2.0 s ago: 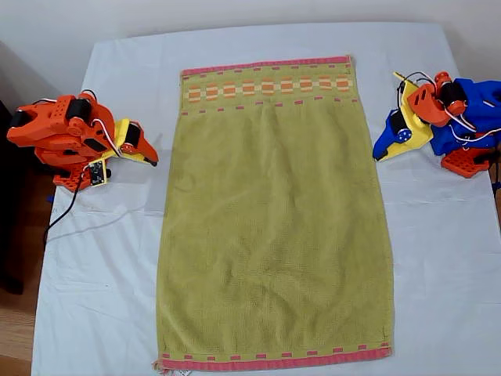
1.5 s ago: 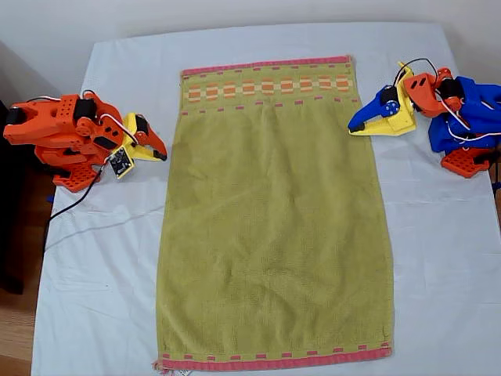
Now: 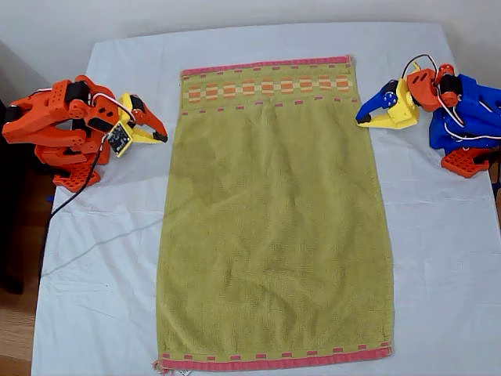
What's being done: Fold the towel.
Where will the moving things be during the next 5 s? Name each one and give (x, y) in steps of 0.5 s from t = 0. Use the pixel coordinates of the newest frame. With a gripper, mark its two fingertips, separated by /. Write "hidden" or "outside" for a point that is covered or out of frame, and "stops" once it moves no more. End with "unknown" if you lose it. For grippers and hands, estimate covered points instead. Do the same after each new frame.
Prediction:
left gripper: (164, 143)/(167, 140) (168, 124)/(171, 121) (170, 89)/(175, 87) (171, 85)/(183, 62) (170, 82)/(179, 56) (171, 80)/(177, 52) (181, 83)/(185, 55) (191, 87)/(194, 59) (198, 89)/(200, 61) (194, 90)/(196, 62) (192, 91)/(194, 64)
right gripper: (359, 125)/(357, 121) (373, 82)/(373, 78) (344, 42)/(341, 28) (323, 41)/(316, 20) (319, 52)/(311, 25) (316, 61)/(308, 30) (318, 63)/(310, 33) (319, 66)/(311, 37) (320, 68)/(312, 40) (317, 69)/(308, 40) (314, 69)/(304, 41)

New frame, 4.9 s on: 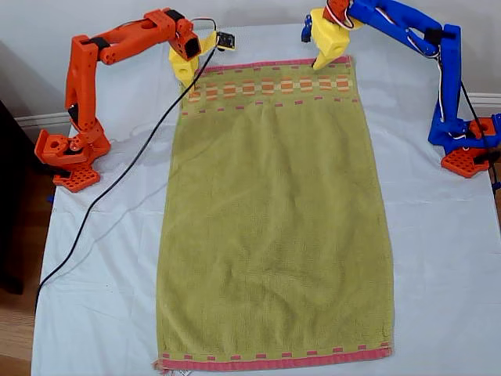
left gripper: (192, 91)/(193, 63) (193, 91)/(195, 68) (193, 91)/(195, 78) (192, 91)/(194, 84) (190, 91)/(192, 84) (187, 89)/(190, 83) (186, 89)/(188, 82) (186, 89)/(188, 83) (187, 89)/(189, 83) (188, 86)/(191, 80) (187, 76)/(191, 70)
right gripper: (315, 69)/(305, 41) (313, 72)/(304, 42) (317, 75)/(309, 48) (329, 58)/(323, 32) (332, 61)/(327, 36) (332, 70)/(328, 46) (333, 77)/(330, 54) (335, 76)/(332, 58) (337, 75)/(335, 62) (335, 73)/(334, 65) (325, 67)/(324, 60)

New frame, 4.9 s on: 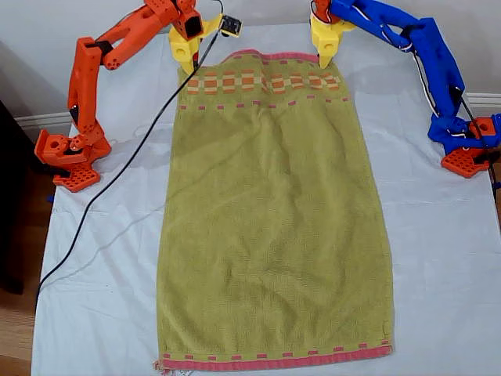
green towel with pink trim: (272, 218) (268, 213) (268, 218) (269, 236) (271, 254) (271, 265) (271, 272) (271, 275) stops
left gripper: (192, 75)/(195, 70) (170, 79)/(173, 73) (161, 96)/(165, 90) (156, 132)/(160, 126) (152, 172)/(159, 165) (145, 218)/(153, 212) (143, 254)/(149, 248) (145, 276)/(151, 270) (153, 294)/(160, 289) (163, 308)/(170, 303) (168, 319)/(175, 314)
right gripper: (323, 68)/(322, 61) (332, 63)/(331, 56) (340, 77)/(341, 69) (348, 109)/(348, 99) (360, 153)/(360, 143) (360, 199)/(360, 188) (359, 241)/(359, 229) (357, 274)/(357, 262) (365, 294)/(365, 280) (375, 312)/(375, 298) (378, 328)/(378, 314)

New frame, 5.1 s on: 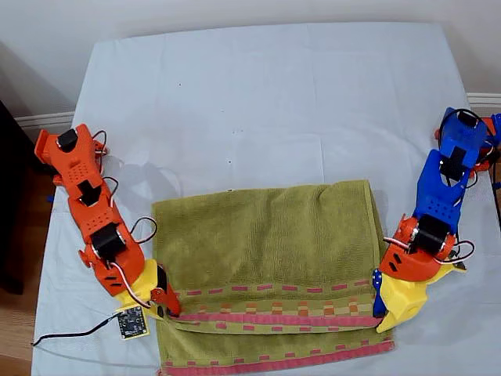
left gripper: (168, 321)/(176, 316) (151, 326)/(175, 323) (139, 327)/(173, 327) (147, 317)/(170, 317) (154, 307)/(166, 306) (158, 289)/(164, 286) (157, 260)/(162, 250) (156, 230)/(160, 214) (157, 220)/(160, 200) (159, 223)/(163, 199) (162, 225)/(165, 199)
right gripper: (378, 331)/(379, 317) (396, 341)/(385, 314) (404, 336)/(386, 301) (376, 270)/(364, 247) (347, 205)/(341, 192) (335, 167)/(332, 158) (346, 172)/(341, 154) (357, 176)/(350, 150) (361, 186)/(353, 157) (360, 199)/(353, 170) (355, 212)/(349, 181)

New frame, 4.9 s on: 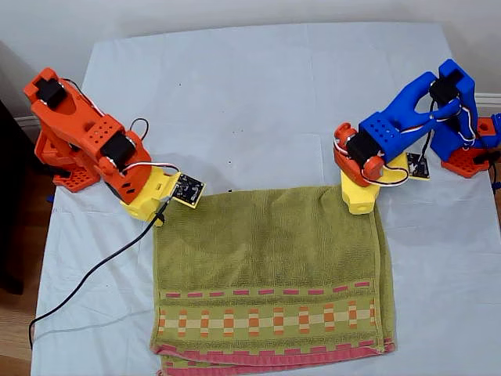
left gripper: (161, 225)/(165, 199) (164, 226)/(167, 200) (165, 227)/(167, 200) (166, 227)/(168, 200) (166, 227)/(168, 200) (168, 227)/(168, 201) (168, 228)/(168, 202) (169, 229)/(169, 204) (168, 227)/(169, 208) (167, 225)/(169, 212) (164, 226)/(167, 218)
right gripper: (359, 210)/(352, 180) (342, 219)/(337, 186) (355, 210)/(348, 180) (357, 210)/(349, 179) (350, 216)/(341, 183) (362, 212)/(351, 180) (366, 211)/(356, 182) (364, 211)/(357, 185) (364, 211)/(359, 189) (364, 211)/(360, 193) (364, 212)/(361, 197)

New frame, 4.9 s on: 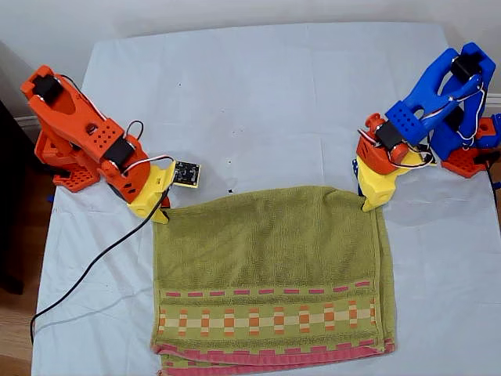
green towel with pink trim: (273, 280) (273, 284) (273, 289) (273, 295) (273, 306) (273, 313) (274, 316) (274, 319) (274, 320) (275, 320) (278, 320)
left gripper: (166, 223)/(168, 215) (156, 235)/(160, 228) (146, 246)/(152, 240) (140, 262)/(146, 257) (146, 296)/(152, 290) (152, 322)/(158, 316) (158, 342)/(165, 335) (158, 360)/(171, 355) (156, 362)/(178, 357) (153, 355)/(188, 350) (160, 352)/(195, 345)
right gripper: (364, 211)/(362, 197) (363, 215)/(361, 201) (363, 219)/(359, 204) (363, 230)/(359, 215) (368, 269)/(364, 254) (374, 299)/(369, 283) (380, 311)/(375, 295) (385, 319)/(376, 303) (383, 318)/(367, 295) (380, 310)/(354, 277) (386, 281)/(361, 250)

